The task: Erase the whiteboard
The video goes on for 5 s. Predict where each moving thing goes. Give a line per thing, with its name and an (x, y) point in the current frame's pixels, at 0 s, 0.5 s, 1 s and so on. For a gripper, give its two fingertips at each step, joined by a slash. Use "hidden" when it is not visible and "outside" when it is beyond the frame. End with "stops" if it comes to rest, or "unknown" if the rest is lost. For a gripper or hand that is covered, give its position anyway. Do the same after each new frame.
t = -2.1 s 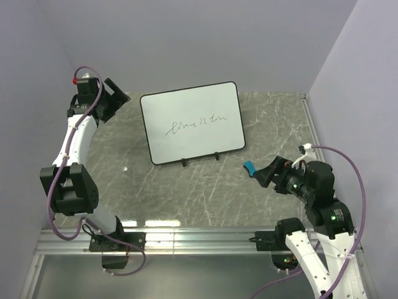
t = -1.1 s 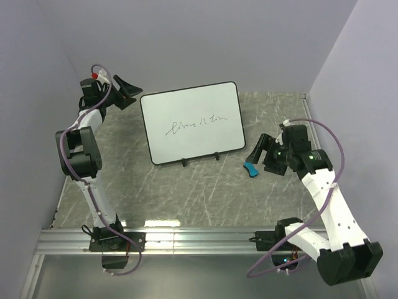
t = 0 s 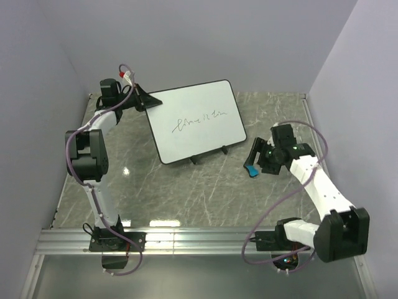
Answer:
blue eraser: (251, 169) (250, 169) (249, 167) (248, 160) (220, 147) (191, 135) (186, 142) (189, 148) (192, 145) (193, 137) (195, 128)
robot's left gripper: (160, 102)/(160, 102) (159, 103)/(159, 103) (158, 103)/(158, 103) (158, 104)/(158, 104) (164, 104)/(164, 104) (165, 106)/(165, 106) (164, 107)/(165, 107) (167, 108)/(167, 108) stops
robot's right gripper: (246, 164)/(262, 170) (247, 167)/(262, 172) (244, 169)/(255, 171) (246, 160)/(253, 161) (209, 106)/(214, 107) (171, 129)/(176, 131) (188, 152)/(194, 152) (169, 130)/(175, 130) (190, 147)/(196, 147) (188, 136)/(194, 137) (189, 127)/(195, 128)

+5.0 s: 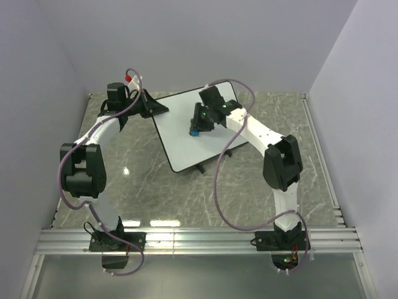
blue eraser: (195, 128) (204, 127) (190, 114) (215, 135) (190, 115) (197, 112) (204, 109) (221, 122) (224, 120) (223, 114) (234, 119)
robot's right gripper: (192, 129)/(198, 130) (202, 132)/(208, 133) (185, 113)/(191, 114) (212, 136)/(218, 138) (186, 114)/(192, 116) (218, 130)/(223, 132) (205, 110)/(210, 112) (216, 123)/(221, 126) (221, 117)/(226, 119) (216, 110)/(220, 112) (231, 122)/(236, 125)

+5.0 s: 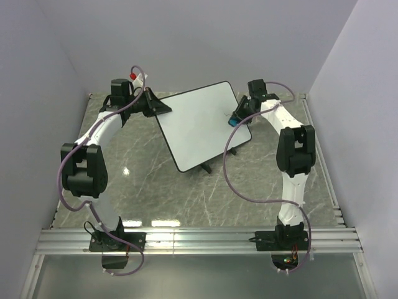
whiteboard: (203, 126) (204, 126) (204, 126) (205, 126) (208, 126) (213, 126) (212, 125) (205, 122) (198, 120) (196, 125) (192, 129)
blue eraser: (235, 119) (229, 110) (233, 116) (233, 110) (247, 127) (261, 156) (262, 174) (261, 181) (261, 187) (255, 187) (252, 187)
wire stand with black feet: (210, 149) (211, 149) (212, 149) (213, 149) (213, 150) (213, 151) (213, 153) (208, 152) (202, 151) (205, 154) (208, 156)
robot's left gripper: (171, 110)/(171, 110) (172, 111)/(172, 111) (172, 111)/(172, 111) (172, 111)/(172, 111) (174, 112)/(174, 112) (182, 120)/(182, 120) (184, 124)/(184, 124) (175, 120)/(176, 120) (182, 131)/(183, 131) (184, 141)/(185, 141) (180, 158)/(187, 155)
robot's right gripper: (231, 119)/(235, 122) (223, 109)/(227, 112) (231, 119)/(235, 122) (228, 108)/(231, 112) (240, 129)/(244, 132) (258, 157)/(263, 161) (258, 173)/(263, 177) (257, 179)/(262, 183) (258, 185)/(263, 188) (255, 182)/(261, 187) (251, 176)/(262, 186)

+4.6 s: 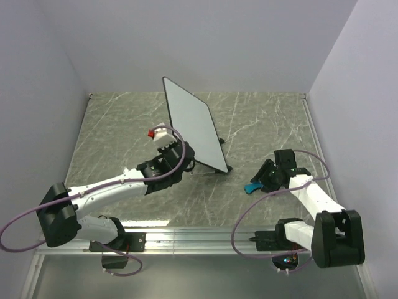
whiteboard: (195, 126) (191, 130) (188, 132) (185, 133) (171, 134) (155, 143) (152, 146) stops
wire stand with black feet: (206, 155) (208, 156) (208, 156) (207, 154) (194, 152) (187, 155) stops
robot's left gripper: (184, 146)/(186, 145) (181, 160)/(188, 157) (175, 170)/(196, 167) (170, 171)/(195, 173) (166, 170)/(192, 175) (159, 160)/(184, 159) (140, 143)/(159, 134) (131, 148)/(148, 136) (121, 138)/(134, 125) stops
robot's right gripper: (252, 180)/(262, 189) (251, 175)/(262, 185) (251, 175)/(262, 185) (250, 175)/(261, 186) (249, 175)/(260, 186) (242, 154)/(250, 164) (214, 140)/(224, 149) (191, 118)/(200, 125) (198, 129)/(202, 132) (196, 127)/(202, 131) (195, 128)/(195, 128)

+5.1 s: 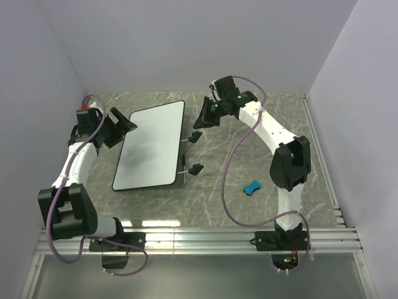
whiteboard: (150, 147) (150, 147) (150, 147) (150, 147) (150, 147) (150, 147) (150, 147) (149, 146) (140, 137) (137, 135) (140, 138)
wire stand with black feet: (188, 157) (188, 156) (188, 156) (188, 156) (188, 156) (188, 156) (188, 156) (188, 156) (199, 173) (202, 178) (202, 178)
robot's left gripper: (122, 138)/(135, 126) (120, 141)/(134, 129) (121, 143)/(136, 131) (127, 139)/(142, 129) (145, 134)/(166, 132) (161, 164)/(184, 169) (161, 172)/(183, 179) (155, 175)/(172, 181) (143, 163)/(143, 163) (139, 163)/(140, 164) (142, 167)/(142, 167)
robot's right gripper: (194, 127)/(194, 127) (196, 143)/(196, 143) (207, 146)/(216, 151) (192, 122)/(207, 128) (190, 138)/(206, 142) (205, 148)/(221, 153) (216, 153)/(233, 159) (220, 158)/(236, 164) (219, 152)/(235, 158) (190, 118)/(203, 125) (151, 121)/(165, 128)

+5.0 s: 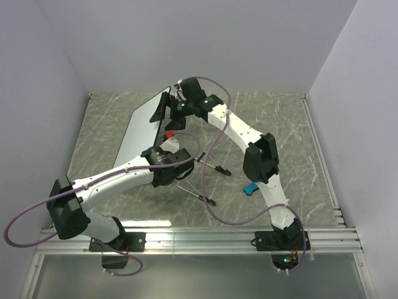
whiteboard: (141, 138) (147, 143) (184, 114) (193, 115) (193, 142) (190, 144) (186, 138) (196, 133) (189, 134) (186, 134) (180, 148)
wire stand with black feet: (202, 178) (202, 178) (202, 178) (202, 178) (202, 178) (202, 178) (202, 178) hidden (194, 174) (193, 174) (191, 172)
robot's left gripper: (142, 167)/(142, 167) (141, 164)/(162, 170) (140, 130)/(161, 125) (153, 115)/(164, 111) (146, 110)/(158, 108) (148, 127)/(158, 123) (159, 123)/(159, 121) (169, 116)/(169, 116) (184, 122)/(185, 122) (177, 116)/(177, 116) (179, 132)/(180, 132)
robot's right gripper: (151, 121)/(165, 128) (159, 135)/(159, 135) (205, 110)/(205, 110) (212, 116)/(212, 116) (219, 139)/(219, 139) (216, 140)/(216, 140) (215, 136)/(215, 136) (216, 131)/(220, 138) (241, 144)/(256, 153) (251, 167)/(268, 175) (252, 178)/(270, 184)

